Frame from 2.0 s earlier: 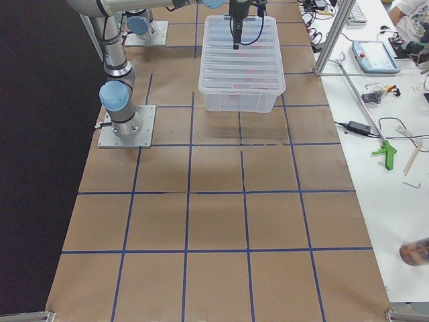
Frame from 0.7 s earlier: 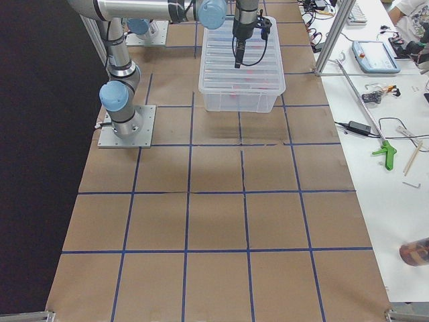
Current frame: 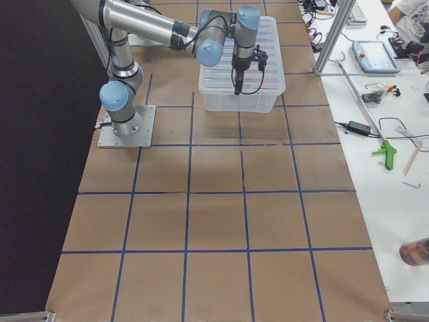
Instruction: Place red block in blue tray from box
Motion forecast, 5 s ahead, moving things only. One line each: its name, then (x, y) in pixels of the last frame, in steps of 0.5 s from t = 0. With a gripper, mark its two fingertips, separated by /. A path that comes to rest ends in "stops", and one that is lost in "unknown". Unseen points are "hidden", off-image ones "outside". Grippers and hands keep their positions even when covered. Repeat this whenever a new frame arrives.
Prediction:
clear plastic box lid: (241, 53) (241, 53) (242, 54) (242, 55) (242, 64) (242, 74) (242, 77) stops
robot's left gripper: outside outside outside outside outside outside outside outside outside (241, 6)/(225, 7) (243, 17)/(228, 18)
robot's right gripper: (238, 79)/(237, 93) (235, 86)/(235, 100) (234, 89)/(235, 103) (235, 95)/(236, 109) (236, 105)/(237, 120) (235, 115)/(236, 131) (235, 121)/(237, 137) (237, 119)/(239, 135) (240, 92)/(241, 108) (239, 50)/(238, 65) (234, 36)/(232, 49)

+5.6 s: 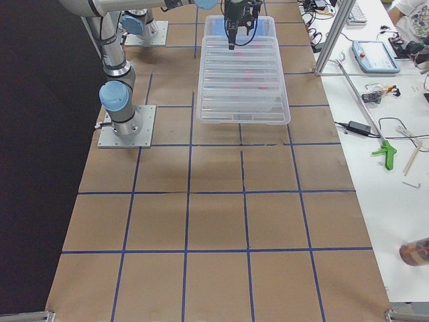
robot's left gripper: (247, 34)/(232, 35) (245, 44)/(231, 45) (246, 52)/(232, 53) (242, 52)/(236, 53) (243, 44)/(237, 45) (243, 23)/(238, 23) (243, 6)/(237, 6) outside (243, 14)/(238, 14) (243, 28)/(237, 28) (247, 22)/(235, 23)
robot's right gripper: (233, 36)/(231, 49) (233, 38)/(233, 51) (234, 38)/(233, 51) (233, 38)/(233, 52) (233, 38)/(232, 52) (233, 39)/(232, 52) (236, 43)/(236, 57) (240, 71)/(242, 87) (242, 107)/(245, 125) (244, 129)/(246, 148) (240, 133)/(242, 151)

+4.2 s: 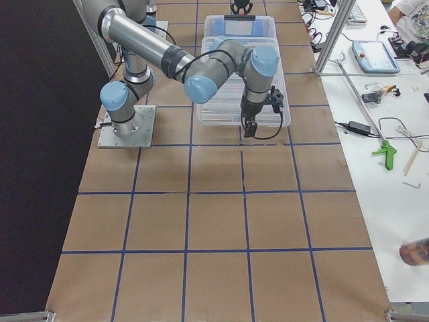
clear plastic box lid: (243, 80) (243, 80) (243, 80) (243, 78) (243, 74) (243, 70) (242, 67) (241, 64) (241, 60) (241, 57) (241, 55)
robot's left gripper: (243, 23)/(238, 23) (244, 28)/(236, 28) (246, 12)/(233, 13) outside outside outside outside stops
robot's right gripper: (244, 122)/(246, 140) (243, 133)/(244, 151) (237, 131)/(238, 149) (236, 128)/(236, 146) (237, 121)/(238, 138) (238, 115)/(239, 132) (238, 111)/(238, 128) (235, 105)/(235, 121) (234, 101)/(234, 117) (234, 97)/(234, 112) (235, 93)/(236, 109)

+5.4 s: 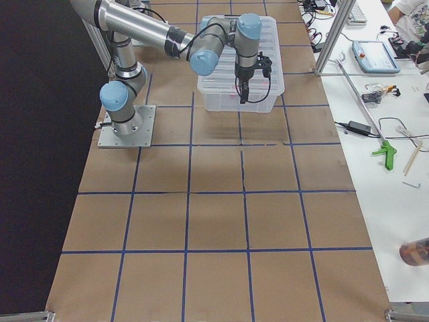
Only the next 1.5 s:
robot's right gripper: (242, 85)/(244, 100) (244, 55)/(246, 70) (239, 38)/(240, 51) (237, 36)/(237, 50)

